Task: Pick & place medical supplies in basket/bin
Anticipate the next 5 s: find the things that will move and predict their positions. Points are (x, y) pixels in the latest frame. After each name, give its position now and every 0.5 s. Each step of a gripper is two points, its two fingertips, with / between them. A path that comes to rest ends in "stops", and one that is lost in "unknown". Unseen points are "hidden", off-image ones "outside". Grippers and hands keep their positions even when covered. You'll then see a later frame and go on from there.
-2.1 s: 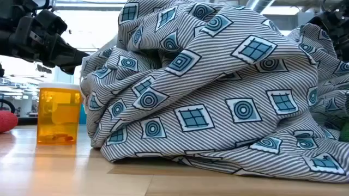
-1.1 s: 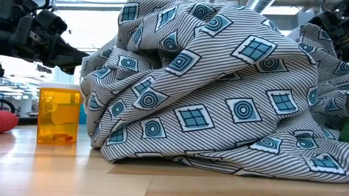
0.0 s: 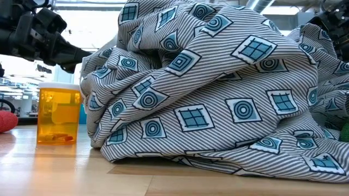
robot's left gripper: (94, 58)/(94, 58) (90, 34)/(90, 34) (82, 45)/(82, 44) (46, 5)/outside outside outside outside outside outside (164, 48)/(170, 2) (162, 75)/(164, 59)
robot's right gripper: (277, 73)/(273, 75) (277, 73)/(273, 75) (275, 72)/(271, 74) outside/(282, 2) outside/(280, 3) outside outside outside outside outside outside

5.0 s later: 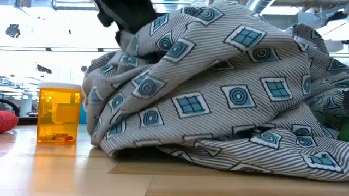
striped cloth with blue diamond pattern: (222, 94) (232, 109) (240, 109) (239, 107) (224, 79) (206, 49) (189, 20) (178, 2) (179, 2) (182, 4) (189, 7)
orange pill bottle with white cap: (59, 113) (59, 113) (59, 113) (59, 113) (52, 112) stops
robot's left gripper: (161, 70)/(163, 54) (171, 147)/(180, 151) (171, 158)/(184, 160) (176, 148)/(177, 148) (181, 55)/(182, 54) outside outside outside outside outside (180, 14)/(181, 13)

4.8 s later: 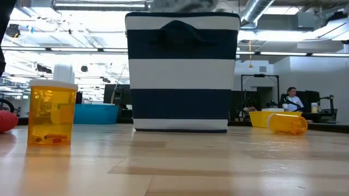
striped cloth with blue diamond pattern: (184, 4) (196, 10) hidden hidden hidden hidden hidden hidden hidden hidden hidden
robot's left gripper: outside (182, 28)/(183, 27) (178, 59)/(182, 57) (178, 42)/(188, 35) outside outside outside outside outside outside (79, 60)/(15, 42)

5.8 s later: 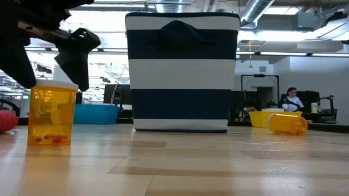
orange pill bottle with white cap: (52, 112) (54, 113) (55, 113) (58, 111) (66, 85) (81, 67) (96, 64) (100, 74) (98, 89) (101, 95) (104, 105)
robot's left gripper: (84, 90)/(38, 87) (80, 99)/(39, 96) (77, 97)/(48, 94) (79, 97)/(55, 95) (79, 72)/(70, 69) (81, 61)/(85, 57) (94, 57)/(102, 57) (98, 71)/(105, 72) (94, 85)/(104, 85) (96, 89)/(105, 90) (99, 99)/(108, 100)

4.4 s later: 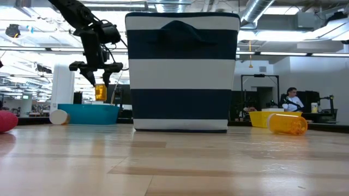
orange pill bottle with white cap: (101, 92) (103, 102) hidden hidden hidden hidden hidden hidden hidden hidden hidden
robot's left gripper: (96, 86)/(105, 87) (98, 97)/(108, 98) (99, 101)/(108, 102) (99, 104)/(108, 105) (98, 105)/(107, 106) (98, 104)/(109, 106) (104, 91)/(115, 91) (109, 65)/(115, 57) (95, 63)/(102, 56) (54, 79)/(68, 77) (49, 102)/(64, 102)

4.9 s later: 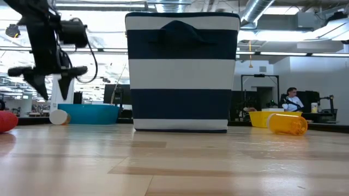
orange pill bottle with white cap: (59, 117) (59, 117) (59, 116) (58, 114) (47, 107) (30, 95) (18, 88) (26, 102) (28, 112) stops
robot's left gripper: (48, 99)/(64, 99) (52, 110)/(67, 109) (52, 116)/(67, 116) (53, 121)/(66, 121) (54, 114)/(68, 110) (20, 67)/(40, 56) outside/(25, 76) outside/(25, 83) outside/(30, 85) outside (67, 33)/(62, 13)

